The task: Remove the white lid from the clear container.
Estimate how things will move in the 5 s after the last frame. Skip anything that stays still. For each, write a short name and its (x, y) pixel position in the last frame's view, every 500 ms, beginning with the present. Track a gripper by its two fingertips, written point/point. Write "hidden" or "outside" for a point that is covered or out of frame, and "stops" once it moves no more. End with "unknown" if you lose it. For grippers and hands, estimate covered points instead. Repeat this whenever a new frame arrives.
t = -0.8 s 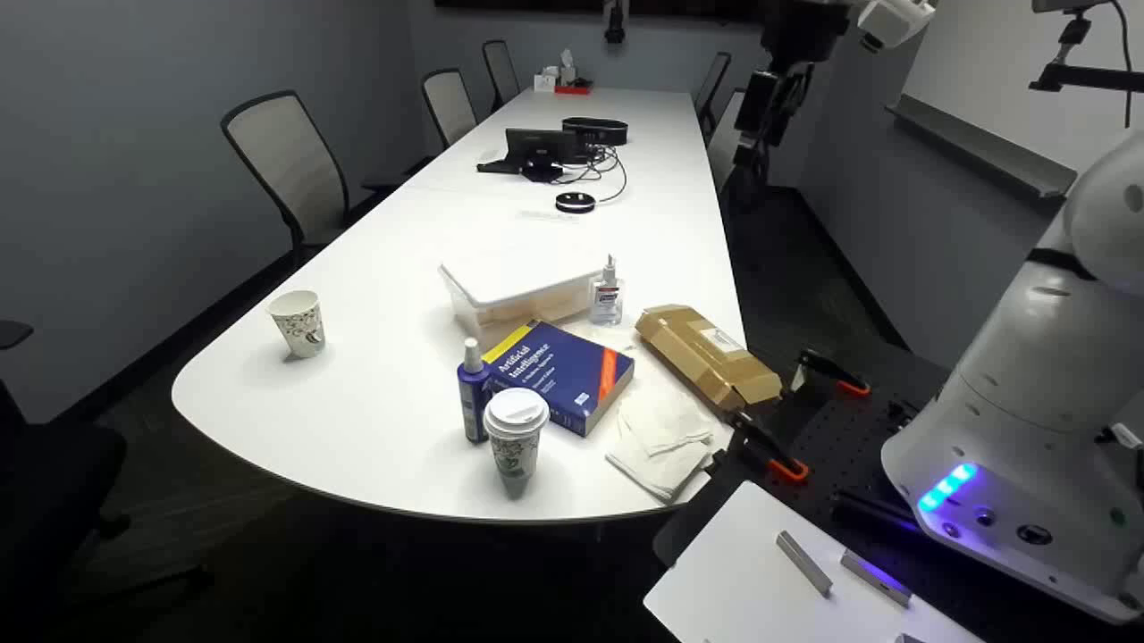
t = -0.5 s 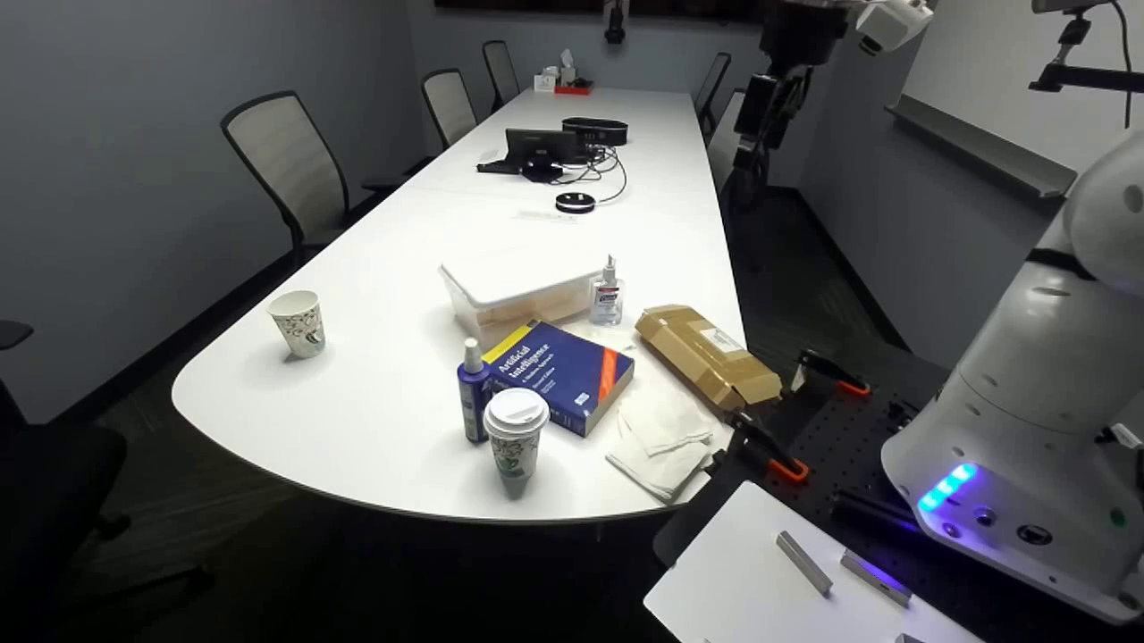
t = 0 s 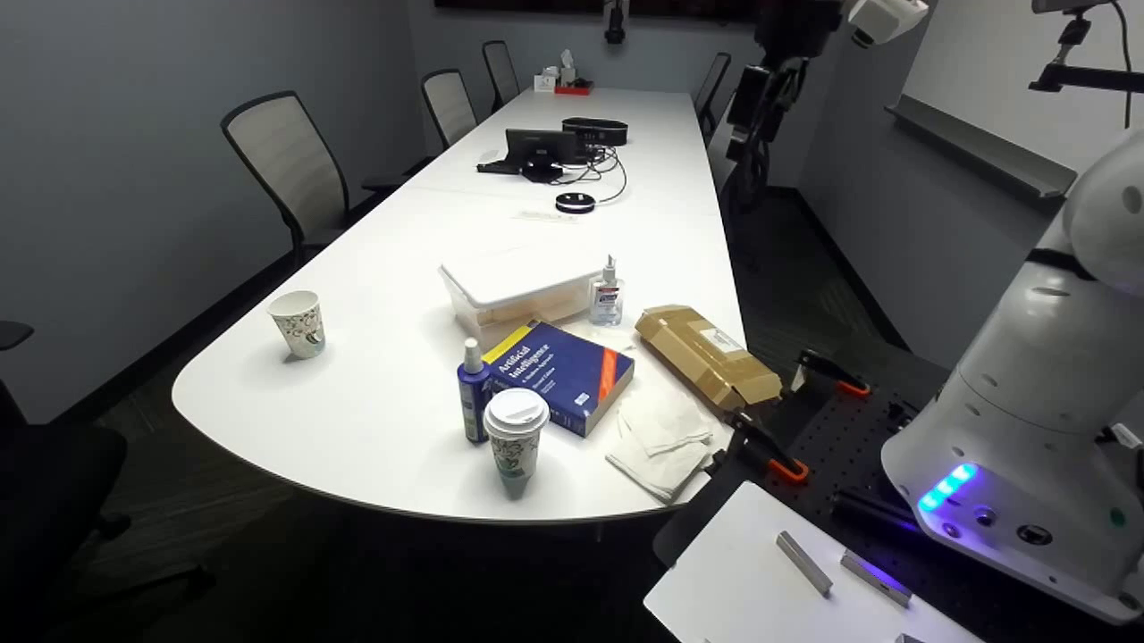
white plastic lid: (526, 266) (526, 266) (526, 266) (526, 266) (526, 266) (526, 266) (526, 266) (526, 266) (528, 266) (536, 264) (551, 259)
gripper: (760, 139)/(733, 158) (675, 93)/(637, 107) (580, 86)/(537, 101) (532, 145)/(489, 162) (512, 213)/(471, 232) (503, 247)/(466, 266) (499, 257)/(466, 277) (499, 270)/(467, 290) (505, 271)/(472, 291) (512, 277)/(479, 297) (526, 259)/(494, 279)

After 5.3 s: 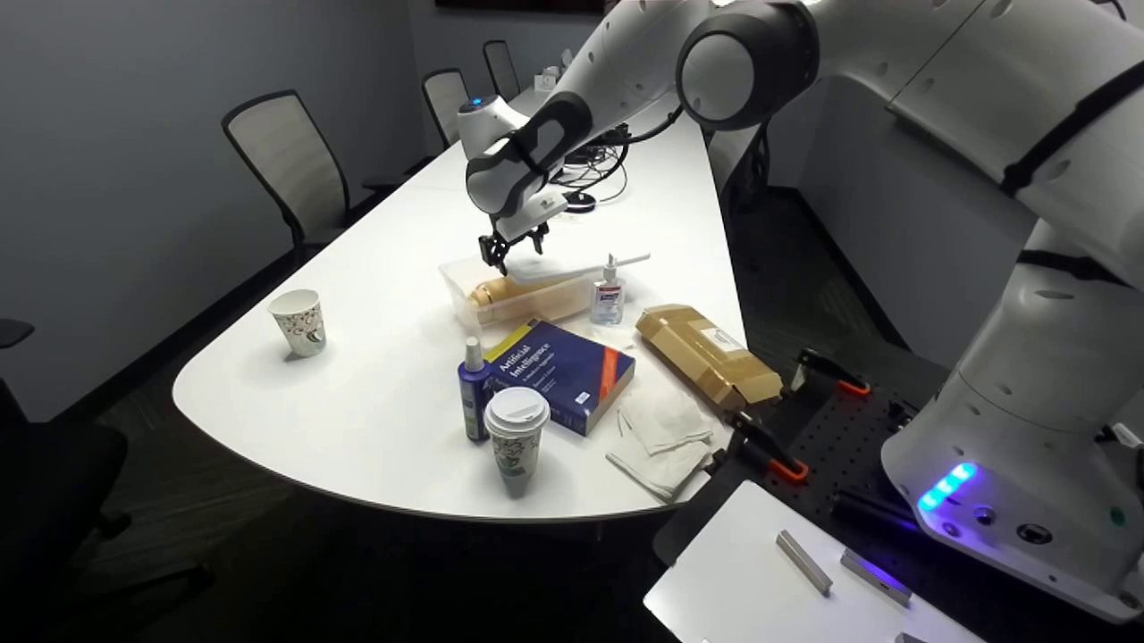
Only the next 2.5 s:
white plastic lid: (561, 255) (578, 251) (597, 260) (613, 268) (624, 270) (636, 273)
gripper: (537, 253)/(505, 273) (555, 250)/(523, 270) (573, 247)/(540, 268) (584, 247)/(550, 267) (576, 239)/(541, 258) (547, 218)/(508, 234)

